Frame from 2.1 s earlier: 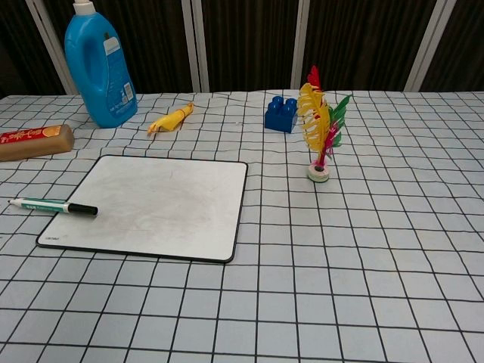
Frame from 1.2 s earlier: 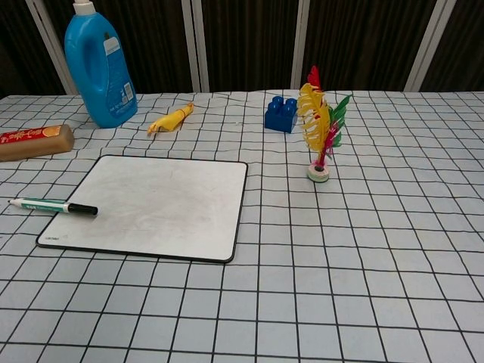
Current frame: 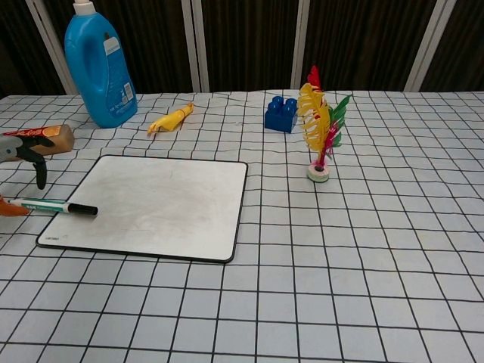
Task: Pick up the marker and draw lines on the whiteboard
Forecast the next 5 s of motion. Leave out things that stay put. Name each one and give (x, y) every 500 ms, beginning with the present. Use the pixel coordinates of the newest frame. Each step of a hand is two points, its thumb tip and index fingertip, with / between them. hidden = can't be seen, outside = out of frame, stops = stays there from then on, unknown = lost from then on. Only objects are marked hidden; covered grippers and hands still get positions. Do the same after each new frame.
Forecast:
green and white marker with black cap: (54, 206) (55, 206) (55, 206) (78, 163) (137, 117) (171, 139) (180, 147) (184, 148) (185, 151) (170, 150) (160, 133)
robot hand with orange thumb: (28, 212)/(41, 188) (48, 212)/(57, 194) (59, 215)/(65, 200) (80, 170)/(82, 154) (139, 120)/(133, 101) (175, 141)/(168, 125) (184, 149)/(178, 134) (187, 150)/(181, 136) (188, 153)/(183, 138) (175, 152)/(170, 138) (165, 135)/(158, 121)

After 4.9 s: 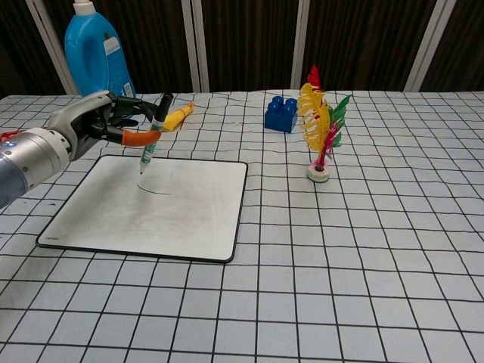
green and white marker with black cap: (155, 132) (180, 134) (184, 146) (186, 152) (178, 159) (158, 158) (129, 135) (106, 118) (70, 167) (73, 190) (74, 200)
robot hand with orange thumb: (160, 135)/(154, 120) (185, 136)/(178, 122) (189, 148)/(183, 133) (191, 154)/(186, 140) (183, 161)/(177, 146) (163, 160)/(157, 146) (133, 138)/(126, 121) (109, 123)/(104, 104) (71, 175)/(74, 159) (67, 194)/(73, 175) (51, 190)/(63, 158)

